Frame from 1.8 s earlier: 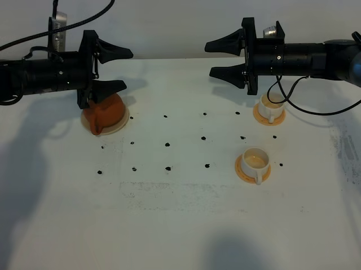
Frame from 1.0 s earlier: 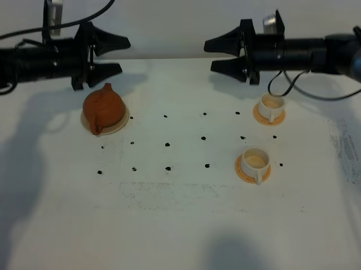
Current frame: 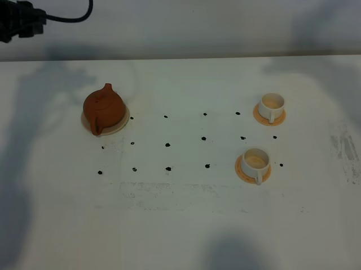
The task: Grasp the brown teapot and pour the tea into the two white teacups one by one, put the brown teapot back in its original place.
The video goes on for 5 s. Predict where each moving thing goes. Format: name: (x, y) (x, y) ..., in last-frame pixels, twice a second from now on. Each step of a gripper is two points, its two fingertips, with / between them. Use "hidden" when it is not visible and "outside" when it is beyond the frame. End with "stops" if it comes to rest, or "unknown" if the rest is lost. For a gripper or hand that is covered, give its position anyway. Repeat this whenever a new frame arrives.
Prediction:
left gripper: (36, 32)/(7, 39) (27, 32)/(2, 38) (48, 42)/(17, 41) (64, 49)/(30, 46) (62, 51)/(29, 48) (60, 54)/(27, 50) (58, 61)/(26, 58) (50, 111)/(17, 114) (64, 129)/(31, 135) (83, 121)/(54, 126) (92, 119)/(64, 123)

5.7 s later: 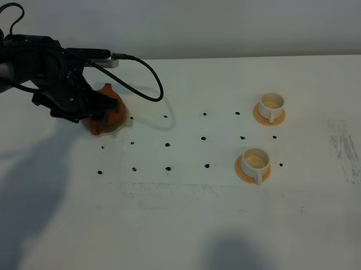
left gripper: (102, 118)/(76, 120) (103, 120)/(78, 122) (100, 122)/(87, 124) (98, 123)/(92, 124) stops

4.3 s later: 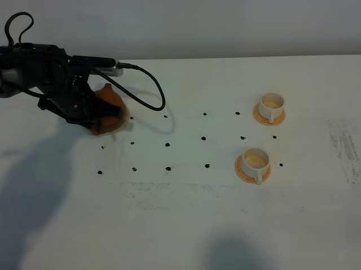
brown teapot: (104, 109) (105, 109) (107, 105) (109, 101) (127, 90) (163, 87) (194, 95) (208, 107) (223, 119) (226, 123) (226, 125)
left gripper: (99, 126)/(93, 127) (99, 126)/(93, 126) (100, 122)/(94, 122) (101, 118)/(95, 117) (115, 106)/(110, 104) (147, 100)/(143, 95) (173, 104)/(170, 99) (186, 112)/(184, 107) (199, 121)/(199, 115) (201, 121)/(203, 115) (202, 121)/(204, 115)

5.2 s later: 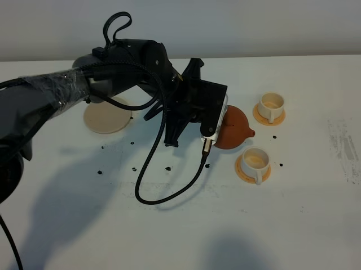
brown teapot: (226, 126) (226, 127) (231, 129) (230, 129) (228, 127) (228, 125) (231, 125) (230, 125) (230, 123) (232, 123) (234, 121)
left gripper: (202, 120)/(204, 115) (202, 119)/(206, 113) (209, 119)/(212, 113) (209, 117)/(213, 112) (208, 115)/(212, 110) (209, 112)/(213, 108) (213, 110)/(217, 106) (213, 110)/(217, 105) (213, 108)/(218, 104) (216, 107)/(220, 103) (218, 106)/(223, 101)

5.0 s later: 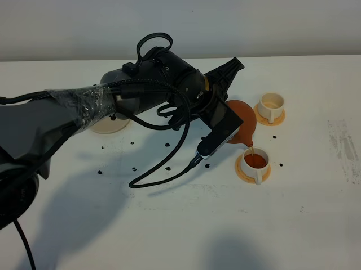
brown teapot: (234, 121) (236, 122) (236, 121) (236, 121) (237, 121) (234, 124) (236, 125) (218, 121) (205, 127) (204, 142) (207, 135)
left gripper: (218, 105)/(223, 101) (221, 106)/(226, 102) (221, 105)/(226, 101) (221, 105)/(226, 101) (221, 105)/(226, 101) (217, 109)/(222, 104) (215, 113)/(219, 108) (194, 122)/(195, 115) (184, 135)/(181, 130) (184, 151)/(181, 146) (187, 144)/(184, 139)

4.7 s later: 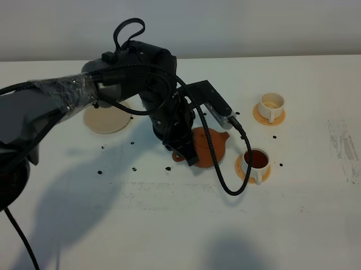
brown teapot: (205, 148) (209, 128) (213, 108) (219, 84) (230, 82) (234, 80) (239, 75) (239, 80) stops
left gripper: (185, 156)/(182, 151) (189, 138)/(185, 132) (192, 119)/(189, 114) (199, 95)/(196, 90) (210, 92)/(208, 87) (213, 89)/(211, 84) (217, 81)/(216, 75) (215, 83)/(216, 77) (216, 79)/(217, 74) (217, 75)/(218, 69) (219, 73)/(221, 68)

